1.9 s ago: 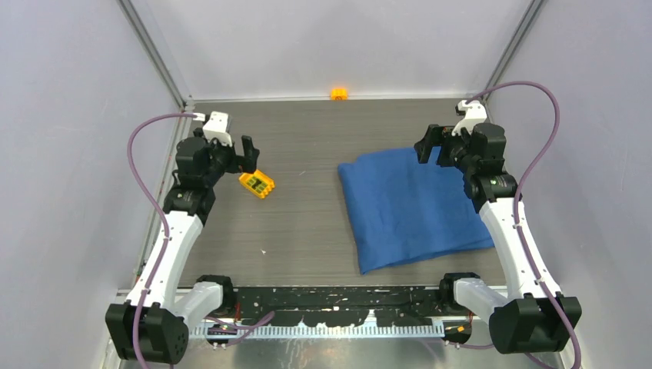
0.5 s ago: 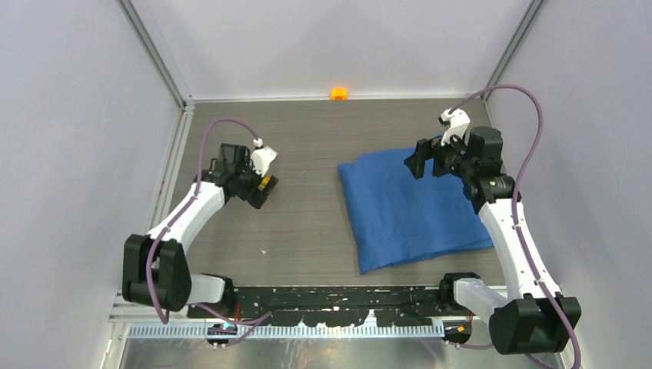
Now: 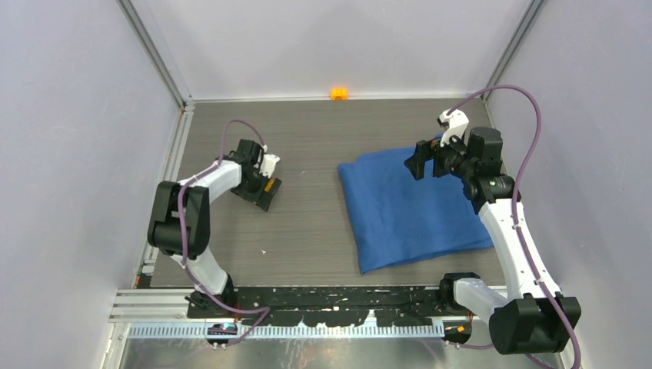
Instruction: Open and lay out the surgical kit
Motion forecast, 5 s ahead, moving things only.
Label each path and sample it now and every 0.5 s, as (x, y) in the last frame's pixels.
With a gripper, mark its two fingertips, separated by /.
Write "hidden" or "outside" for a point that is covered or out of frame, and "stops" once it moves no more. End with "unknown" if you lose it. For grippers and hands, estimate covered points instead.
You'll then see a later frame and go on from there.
yellow toy block: (261, 183) (268, 163) (268, 128) (271, 121) (277, 112) (280, 108) stops
robot's left gripper: (247, 198)/(267, 208) (256, 166)/(276, 172) (261, 134)/(278, 136) (267, 130)/(284, 125) (273, 121)/(288, 113) (282, 117)/(295, 107) (282, 139)/(297, 126) (348, 171)/(365, 192) (405, 231)/(401, 261) (400, 224)/(397, 255) (394, 219)/(393, 249)
robot's right gripper: (407, 162)/(433, 152) (406, 165)/(431, 155) (406, 167)/(431, 158) (406, 168)/(431, 159) (406, 168)/(432, 159) (406, 168)/(432, 159) (425, 163)/(455, 159) (460, 180)/(493, 184) (465, 184)/(495, 193) (458, 189)/(485, 199) (456, 188)/(480, 198)

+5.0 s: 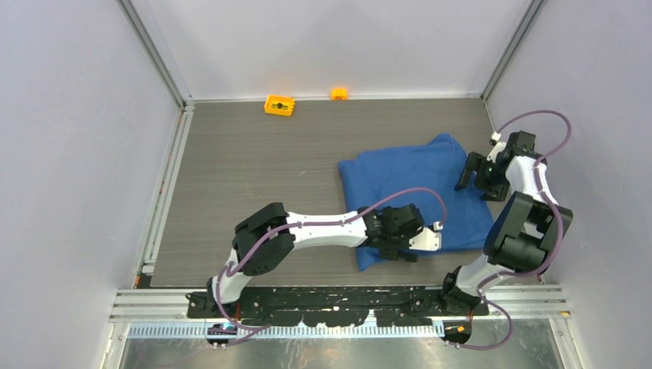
blue surgical wrap: (419, 203) (391, 183) (364, 163) (349, 152) stops
robot's left gripper: (394, 219)/(393, 249) (374, 207)/(378, 235) (322, 175)/(332, 200) (309, 168)/(319, 191) (304, 164)/(315, 188) (328, 151)/(340, 179) (386, 171)/(392, 195) (385, 178)/(393, 199) (381, 163)/(391, 181) (383, 169)/(392, 187) (387, 172)/(392, 182)
robot's right gripper: (456, 189)/(479, 198) (438, 185)/(457, 191) (398, 159)/(413, 164) (385, 149)/(399, 155) (384, 147)/(401, 154) (444, 127)/(462, 139) (444, 157)/(464, 167) (445, 162)/(464, 171) stops

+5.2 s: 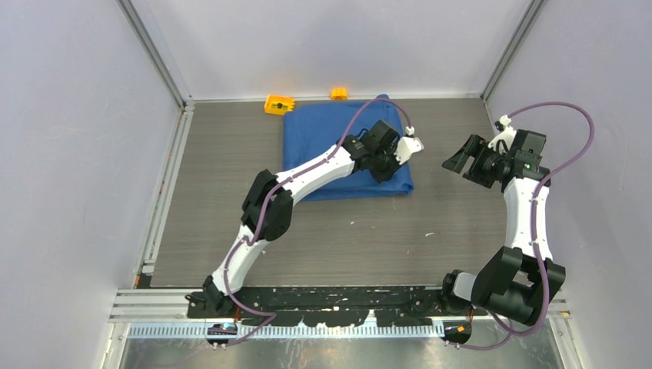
blue surgical wrap: (345, 150) (334, 143) (302, 152) (291, 157) (291, 157) (291, 158) (290, 159) (291, 160) stops
robot's left gripper: (389, 177)/(390, 178) (319, 139)/(320, 140) (159, 184)/(180, 185) (158, 181)/(192, 180) (174, 176)/(207, 174) (175, 175)/(207, 174) (176, 175)/(209, 174) (181, 172)/(212, 171) (199, 178)/(228, 182) stops
robot's right gripper: (445, 165)/(463, 174) (445, 165)/(463, 175) (436, 167)/(455, 173) (353, 175)/(370, 160) (314, 195)/(321, 177) (316, 186)/(320, 177) (320, 176)/(320, 176) (337, 158)/(337, 158) (335, 164)/(336, 163) (333, 169)/(335, 167) (334, 171)/(336, 169)

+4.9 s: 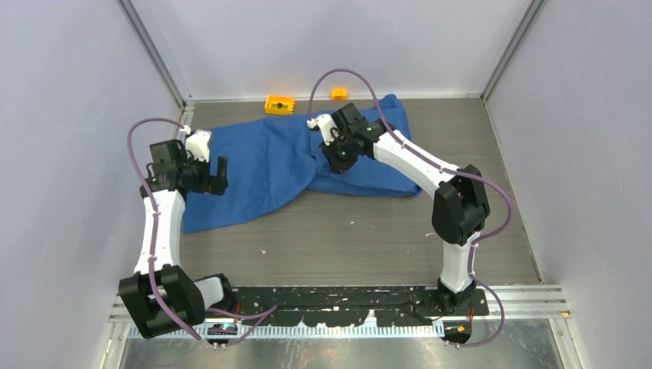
blue surgical wrap: (293, 162) (294, 162) (295, 162) (299, 161) (362, 155) (349, 163) stops
robot's left gripper: (198, 178)/(227, 184) (198, 178)/(227, 184) (199, 178)/(228, 184) (200, 175)/(230, 182) (206, 171)/(234, 180) (204, 191)/(228, 205) (182, 176)/(203, 193) (172, 176)/(197, 190) (239, 112)/(263, 118) (269, 125)/(289, 123) (270, 123)/(289, 128)
robot's right gripper: (333, 171)/(336, 169) (335, 170)/(336, 169) (342, 161)/(342, 161) (396, 135)/(396, 135) (538, 176)/(553, 181) (476, 170)/(496, 172) (458, 179)/(477, 179) (457, 163)/(475, 162) (421, 136)/(437, 136) (419, 139)/(434, 139) (419, 145)/(434, 145)

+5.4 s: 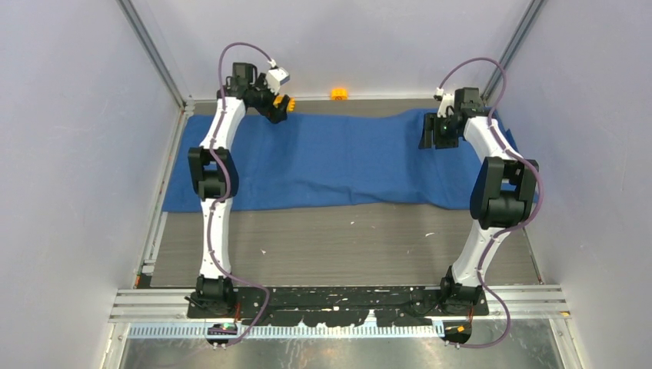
robot's left gripper: (272, 103)/(287, 118) (278, 116)/(291, 130) (284, 123)/(289, 127) (286, 123)/(286, 124) (282, 116)/(282, 116) (289, 173)/(289, 173) (289, 140)/(298, 156) (309, 146)/(319, 158) (316, 162)/(316, 162) (324, 217)/(324, 219) (317, 218)/(317, 219)
robot's right gripper: (420, 147)/(435, 147) (420, 150)/(435, 150) (420, 152)/(435, 151) (421, 152)/(435, 151) (421, 148)/(436, 147) (421, 147)/(436, 147) (422, 147)/(437, 146) (422, 147)/(437, 146) (422, 147)/(437, 146) (408, 142)/(420, 135) (368, 159)/(374, 148)

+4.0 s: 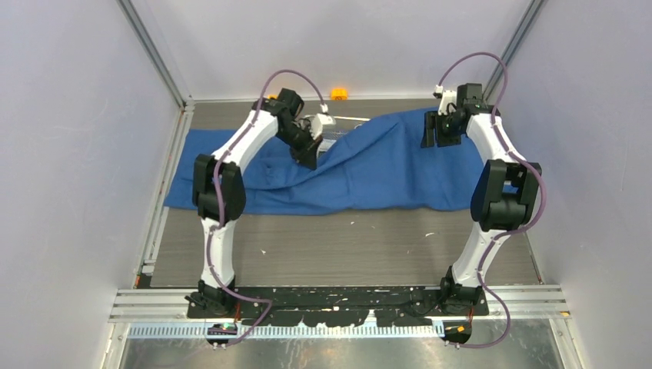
blue surgical wrap: (351, 167) (349, 169) (347, 171) (345, 172) (345, 172) (345, 172) (345, 173) (342, 176) (340, 179) (336, 187) (336, 194)
robot's left gripper: (317, 168)/(317, 169) (322, 220)/(322, 221) (317, 217)/(317, 219) (314, 215)/(314, 216) (313, 215)/(313, 216) (313, 214)/(312, 215) (311, 212)/(311, 213) (307, 210)/(307, 211) (306, 224)/(306, 225) (310, 255)/(309, 257) (281, 227)/(283, 250)
robot's right gripper: (421, 146)/(436, 145) (402, 145)/(412, 137) (367, 158)/(372, 147) (366, 162)/(367, 149) (360, 160)/(360, 144) (357, 162)/(355, 145) (364, 160)/(364, 158) (378, 160)/(378, 160) (401, 202)/(401, 202) (413, 243)/(413, 241) (406, 206)/(419, 192)

